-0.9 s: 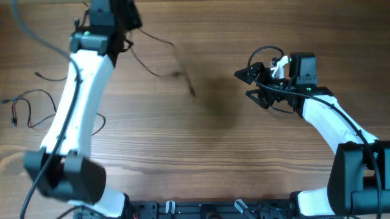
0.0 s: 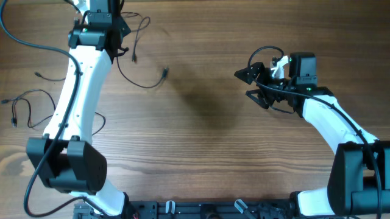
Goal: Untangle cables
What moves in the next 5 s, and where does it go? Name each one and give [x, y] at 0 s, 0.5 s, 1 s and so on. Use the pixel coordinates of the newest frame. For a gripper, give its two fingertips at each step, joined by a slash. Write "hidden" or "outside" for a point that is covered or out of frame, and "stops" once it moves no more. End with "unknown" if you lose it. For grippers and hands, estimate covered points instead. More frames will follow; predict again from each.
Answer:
black USB cable: [124, 41] [116, 44] stops
robot's left gripper: [106, 27]/[106, 27] [88, 47]/[89, 46] [90, 64]/[116, 49] [128, 80]/[157, 73] [147, 78]/[176, 75] [147, 78]/[176, 75] [142, 52]/[174, 47] [133, 89]/[163, 89] [108, 105]/[139, 105] [105, 117]/[134, 114] [105, 117]/[135, 114]
robot's right gripper: [236, 74]/[247, 92] [236, 74]/[247, 92] [237, 73]/[247, 90] [256, 67]/[280, 79] [268, 65]/[296, 76] stops

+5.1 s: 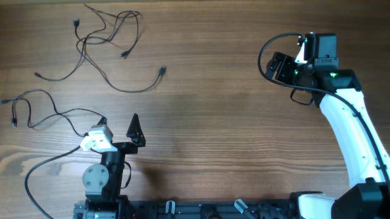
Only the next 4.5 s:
robot's right gripper: [269, 65]/[297, 75] [269, 65]/[297, 76] [269, 80]/[295, 90] [276, 100]/[298, 107] [281, 109]/[309, 114] [283, 111]/[318, 110] stops

